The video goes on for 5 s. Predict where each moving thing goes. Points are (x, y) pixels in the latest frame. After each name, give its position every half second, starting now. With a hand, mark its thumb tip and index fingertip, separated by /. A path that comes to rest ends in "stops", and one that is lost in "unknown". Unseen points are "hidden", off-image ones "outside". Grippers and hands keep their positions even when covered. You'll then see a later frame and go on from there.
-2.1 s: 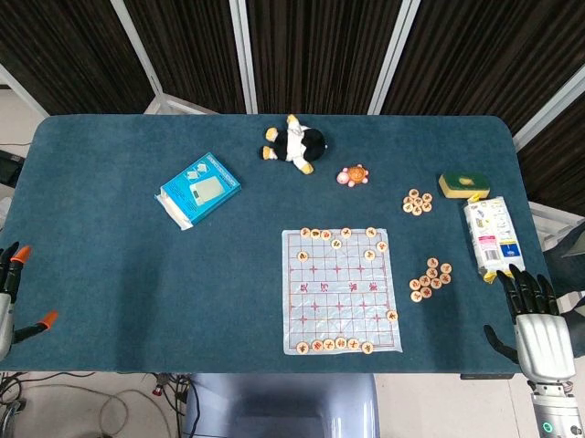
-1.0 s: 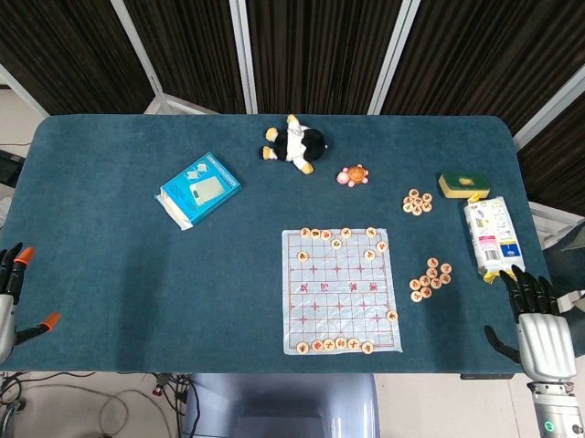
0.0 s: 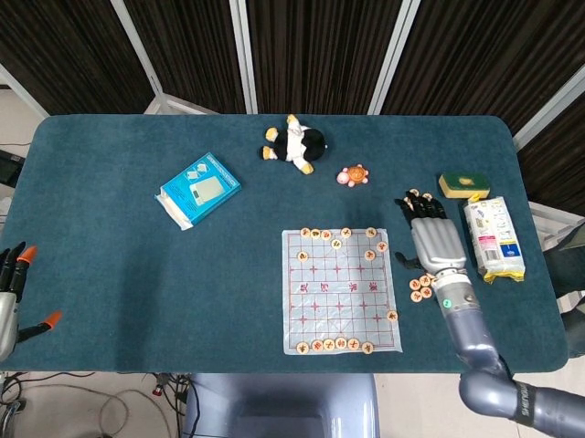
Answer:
right robot hand: (397, 254)/(396, 200) (338, 256)/(338, 213) (326, 252)/(328, 215) (321, 245)/(325, 214) (322, 243)/(327, 215) (324, 243)/(329, 218) (324, 242)/(329, 221) stops

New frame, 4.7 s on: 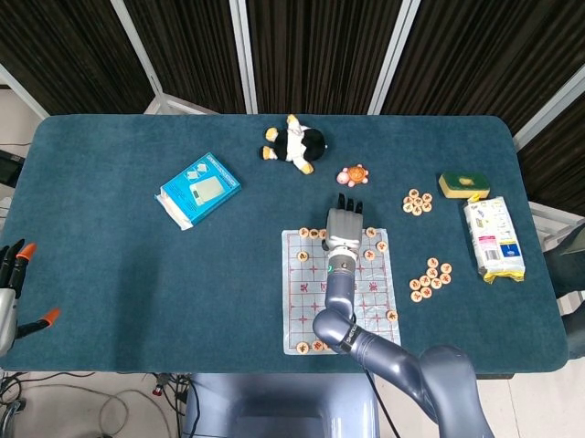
round wooden Chinese chess piece: (324, 234) (324, 229) (314, 231) (310, 230) (305, 231) stops
right robot hand: (324, 240)/(329, 224) (324, 236)/(329, 221) (314, 238)/(320, 222) (310, 237)/(316, 222) (305, 238)/(312, 223) (302, 239)/(307, 224) (302, 238)/(308, 223) (303, 238)/(310, 223) (304, 239)/(310, 223) (303, 240)/(307, 218) (301, 240)/(301, 194)

